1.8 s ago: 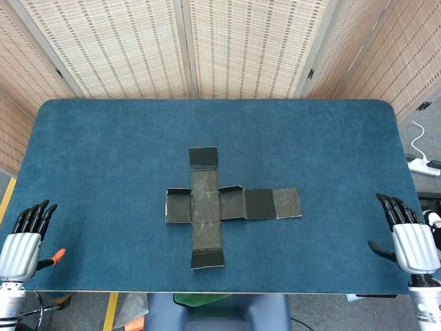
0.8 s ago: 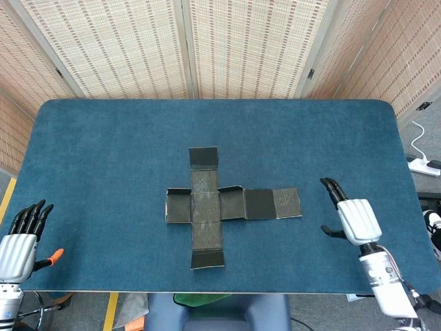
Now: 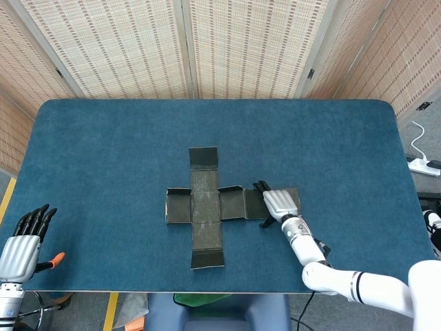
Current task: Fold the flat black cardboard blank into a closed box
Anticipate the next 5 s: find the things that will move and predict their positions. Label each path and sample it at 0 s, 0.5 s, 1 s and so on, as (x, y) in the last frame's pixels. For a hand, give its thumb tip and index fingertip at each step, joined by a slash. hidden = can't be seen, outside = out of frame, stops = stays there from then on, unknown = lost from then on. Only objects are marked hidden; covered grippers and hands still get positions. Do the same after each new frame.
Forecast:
black cardboard box: (223, 205) (223, 205) (222, 205) (220, 207) (218, 210) (217, 210) (215, 210) (213, 210) (209, 212) (205, 212) (191, 196)
left robot hand: (64, 254)/(56, 209) (63, 255)/(55, 210) (78, 239)/(74, 200) (105, 223)/(107, 188) (142, 212)/(150, 175) (160, 220)/(170, 180) (179, 226)/(187, 184) (190, 234)/(197, 192) (195, 239)/(196, 202) (192, 239)/(190, 206) (178, 226)/(170, 196)
right robot hand: (260, 226)/(254, 184) (255, 222)/(249, 183) (253, 220)/(247, 184) (251, 219)/(243, 185) (249, 221)/(239, 185) (247, 219)/(236, 185) (236, 214)/(224, 185) (219, 209)/(206, 188) (207, 211)/(194, 195) (210, 214)/(195, 191) (248, 209)/(233, 172)

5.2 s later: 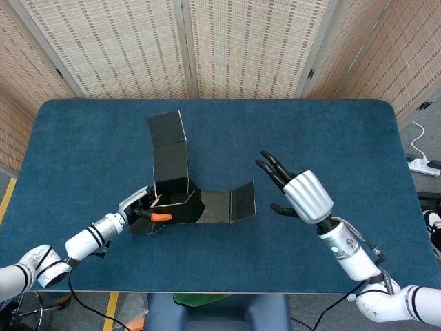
black cardboard box: (183, 186) (176, 183) (181, 186) (187, 191) (192, 196) (192, 198) (190, 201) (191, 203) (191, 203) (193, 206) (195, 205)
left robot hand: (172, 217)/(160, 190) (167, 210)/(157, 185) (176, 225)/(167, 194) (182, 232)/(177, 197) (186, 235)/(181, 200) (186, 236)/(182, 202) (186, 239)/(183, 203) (187, 242)/(185, 205) (186, 245)/(185, 206) stops
right robot hand: (271, 206)/(256, 162) (261, 206)/(258, 157) (214, 201)/(201, 156) (208, 211)/(183, 175) (204, 220)/(178, 195) (202, 225)/(182, 206) (202, 230)/(188, 215) (203, 235)/(191, 223) (203, 238)/(193, 229) (204, 240)/(194, 230) (205, 243)/(199, 235)

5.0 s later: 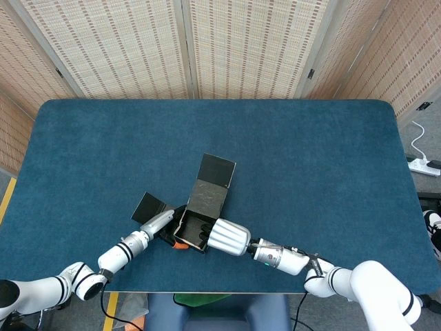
black cardboard box: (195, 205) (196, 206) (196, 207) (195, 205) (197, 203) (198, 202) (198, 202) (191, 197) (185, 194) (185, 194) (183, 187)
left robot hand: (188, 246)/(188, 205) (190, 247)/(189, 206) (190, 248)/(189, 208) (190, 245)/(188, 207) (191, 245)/(189, 202) (182, 240)/(182, 193) (172, 238)/(170, 189) (166, 237)/(164, 188) (167, 238)/(165, 189) (166, 239)/(164, 190) (161, 237)/(158, 188)
right robot hand: (205, 243)/(199, 235) (205, 244)/(198, 236) (204, 243)/(198, 234) (206, 242)/(199, 232) (213, 235)/(198, 221) (246, 249)/(237, 209) (231, 246)/(232, 202) (214, 232)/(218, 189) (209, 233)/(213, 191) (205, 238)/(213, 195) (200, 230)/(207, 192)

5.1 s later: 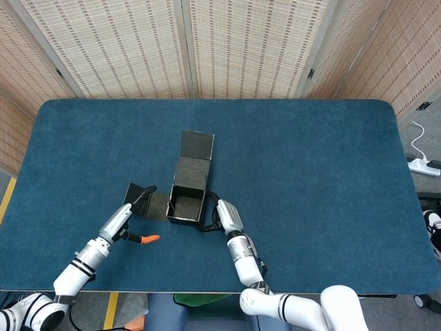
black cardboard box: (182, 185) (179, 167) (188, 173) (197, 182) (196, 190) (197, 196) (199, 199) (197, 197) (194, 191) (188, 184) (189, 183)
left robot hand: (160, 237)/(156, 188) (158, 249)/(160, 229) (169, 254)/(177, 234) (163, 228)/(171, 211) (170, 224)/(181, 210) (179, 231)/(190, 221) (183, 239)/(193, 232) (182, 239)/(196, 232) (176, 234)/(197, 218) (168, 232)/(178, 197) (164, 233)/(167, 190)
right robot hand: (198, 228)/(205, 192) (189, 210)/(202, 176) (205, 216)/(217, 179) (210, 229)/(221, 191) (212, 237)/(217, 198) (214, 239)/(216, 202) (216, 242)/(217, 206) (215, 242)/(215, 205) (212, 236)/(212, 199) (205, 229)/(207, 192) (211, 233)/(213, 192)

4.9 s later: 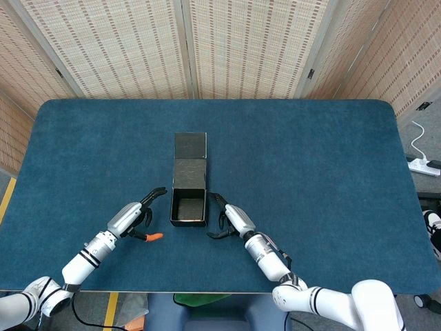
black cardboard box: (189, 183) (189, 183) (189, 183) (191, 182) (196, 184) (203, 196) (197, 213) (193, 220) (193, 216) (195, 208) (195, 215)
left robot hand: (163, 235)/(167, 191) (169, 226)/(167, 186) (179, 227)/(174, 188) (181, 225)/(175, 186) (184, 230)/(178, 191) (186, 239)/(184, 199) (181, 233)/(182, 194) (177, 234)/(179, 192) (171, 236)/(172, 192) (155, 233)/(157, 189) (139, 231)/(140, 186)
right robot hand: (207, 234)/(210, 194) (223, 230)/(225, 186) (238, 219)/(242, 171) (240, 215)/(244, 172) (239, 198)/(241, 171) (214, 195)/(211, 169) (197, 216)/(190, 175) (193, 230)/(180, 185) (197, 231)/(182, 194) (200, 223)/(189, 206) (218, 226)/(209, 208)

